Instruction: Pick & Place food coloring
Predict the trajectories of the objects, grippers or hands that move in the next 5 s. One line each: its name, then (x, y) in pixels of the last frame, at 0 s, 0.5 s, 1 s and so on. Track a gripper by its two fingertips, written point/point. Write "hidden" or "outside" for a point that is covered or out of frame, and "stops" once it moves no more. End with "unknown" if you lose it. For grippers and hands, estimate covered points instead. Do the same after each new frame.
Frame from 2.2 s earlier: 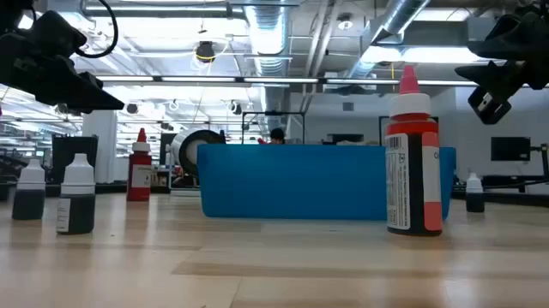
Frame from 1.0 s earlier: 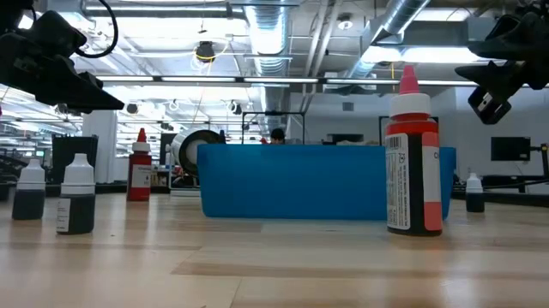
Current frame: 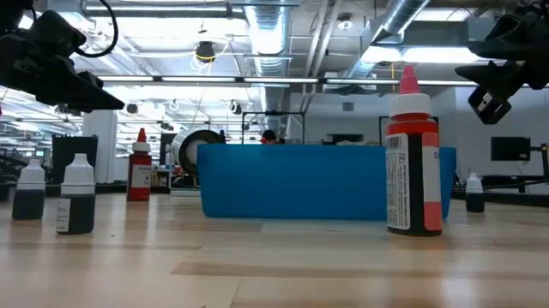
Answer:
robot's right gripper: (467, 59)/(456, 75) (467, 59)/(456, 74) (465, 53)/(455, 69) (447, 31)/(440, 47) (448, 2)/(443, 16) (439, 13)/(438, 25) (443, 38)/(444, 48) (438, 70)/(440, 76) (427, 106)/(433, 110) (416, 140)/(422, 141) (398, 162)/(404, 162)

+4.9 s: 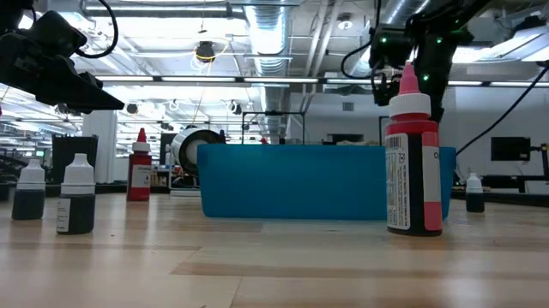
green food coloring bottle: hidden hidden hidden hidden (373, 107) (342, 40) (330, 16) (341, 34) (356, 84) (362, 123) (362, 140)
robot's right gripper: (402, 159)/(408, 159) (395, 172)/(400, 171) (396, 173)/(400, 171) (398, 159)/(401, 158) (352, 80)/(353, 83) (329, 10)/(326, 18) outside/(323, 6) (341, 32)/(346, 42) (353, 82)/(360, 87) (345, 118)/(351, 116) (353, 143)/(358, 142)

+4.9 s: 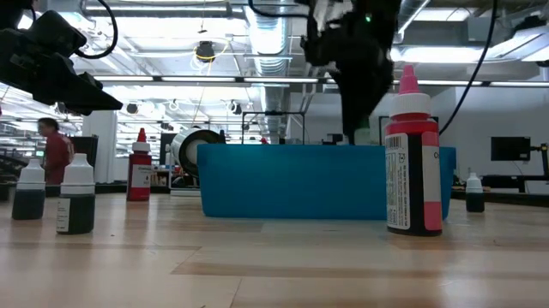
green food coloring bottle: (362, 140) hidden hidden hidden hidden (381, 166) stops
robot's left gripper: (121, 107)/(114, 103) (121, 107)/(114, 102) (122, 106)/(115, 101) (122, 107)/(115, 101) (121, 104)/(114, 98) (121, 104)/(114, 98) (121, 103)/(114, 97) (121, 104)/(114, 98) (117, 101)/(110, 91) (118, 101)/(111, 90) (125, 88)/(119, 77)
robot's right gripper: (347, 135)/(353, 135) (361, 167)/(365, 163) (370, 161)/(373, 159) (367, 172)/(371, 168) (370, 172)/(373, 168) (389, 173)/(390, 167) (384, 149)/(386, 147) (386, 90)/(386, 93) (397, 56)/(396, 63) (401, 52)/(399, 58) (407, 41)/(405, 46)

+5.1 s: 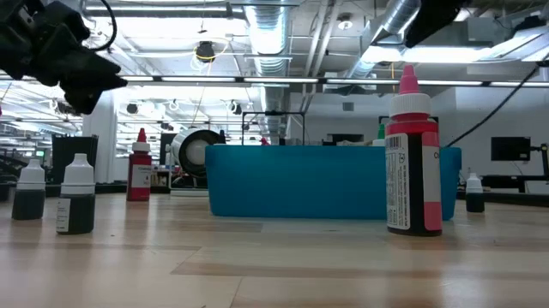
robot's left gripper: (127, 80)/(121, 69) (135, 61)/(129, 49) (155, 49)/(152, 38) (185, 52)/(186, 44) (208, 90)/(210, 85) (211, 122)/(212, 120) (211, 121)/(212, 119) (211, 121)/(212, 120) (210, 125)/(214, 121) (219, 143)/(224, 142) (220, 151)/(226, 150)
robot's right gripper: (409, 41)/(408, 47) (424, 45)/(421, 52) (440, 38)/(437, 48) (462, 38)/(457, 49) (463, 41)/(458, 52) (463, 41)/(458, 52) (464, 42)/(455, 53) (464, 55)/(454, 65) stops

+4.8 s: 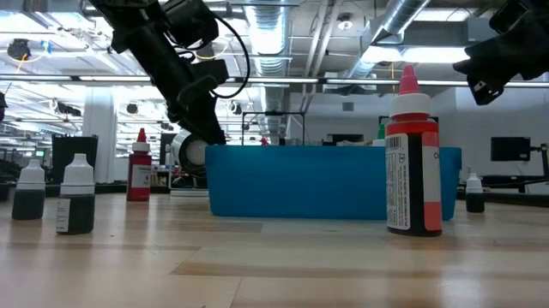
black food coloring bottle: hidden hidden hidden hidden hidden (230, 93) (249, 48) (259, 42) (295, 44) (332, 68) (342, 107)
robot's left gripper: (219, 145)/(225, 144) (225, 156)/(231, 156) (226, 155)/(231, 155) (227, 155)/(231, 155) (227, 136)/(232, 135) (230, 78)/(234, 72) (246, 35)/(247, 23) (251, 23)/(252, 11) (283, 35)/(285, 22) (335, 54)/(338, 45) (344, 88)/(349, 81)

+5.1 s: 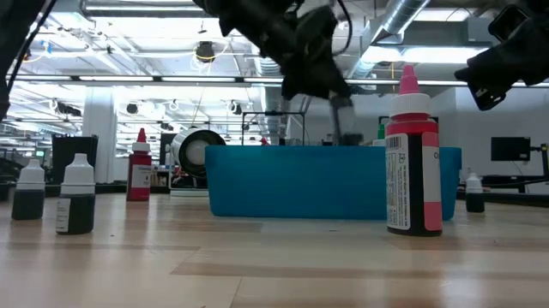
black food coloring bottle: (342, 115) (348, 132) hidden hidden hidden hidden hidden hidden (344, 167) stops
robot's left gripper: (345, 99)/(350, 93) (346, 110)/(351, 107) (351, 134)/(357, 132) (351, 149)/(357, 148) (352, 147)/(357, 147) (350, 147)/(357, 147) (349, 147)/(358, 147) (338, 128)/(346, 127) (289, 120)/(294, 120) (243, 129)/(245, 129) (257, 122)/(261, 121)

